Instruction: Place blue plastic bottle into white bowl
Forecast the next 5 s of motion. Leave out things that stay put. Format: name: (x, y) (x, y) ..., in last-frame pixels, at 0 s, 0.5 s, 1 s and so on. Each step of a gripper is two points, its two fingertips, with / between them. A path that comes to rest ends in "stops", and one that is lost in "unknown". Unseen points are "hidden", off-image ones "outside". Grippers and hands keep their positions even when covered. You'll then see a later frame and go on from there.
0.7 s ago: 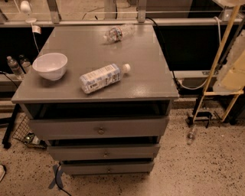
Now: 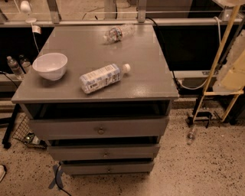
blue-labelled plastic bottle: (104, 78) (104, 78) (104, 78) (104, 78) (104, 78) (104, 78) (104, 78) (104, 78) (101, 69) (96, 53) (84, 45)
robot gripper: (222, 91)/(224, 4) (173, 82)/(167, 6) (124, 72)/(110, 7) (126, 73)/(112, 12) (125, 77)/(110, 27) (122, 82)/(106, 44) (119, 87)/(103, 58) (113, 84)/(104, 66) (110, 74)/(102, 59) (106, 60)/(98, 43) (95, 53)/(86, 36)

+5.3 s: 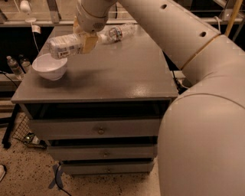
blue-labelled plastic bottle: (75, 45) (69, 44) (54, 43) (40, 48) (34, 54) (33, 56) (34, 56) (35, 55) (33, 56) (33, 58) (34, 58)
robot gripper: (86, 52)/(77, 35) (81, 51)/(71, 35) (69, 49)/(56, 33) (57, 52)/(41, 36) (51, 56)/(35, 42) (51, 58)/(34, 44) (51, 58)/(35, 44) (52, 58)/(35, 43) (50, 58)/(34, 44) (61, 64)/(23, 32) (62, 62)/(25, 28)

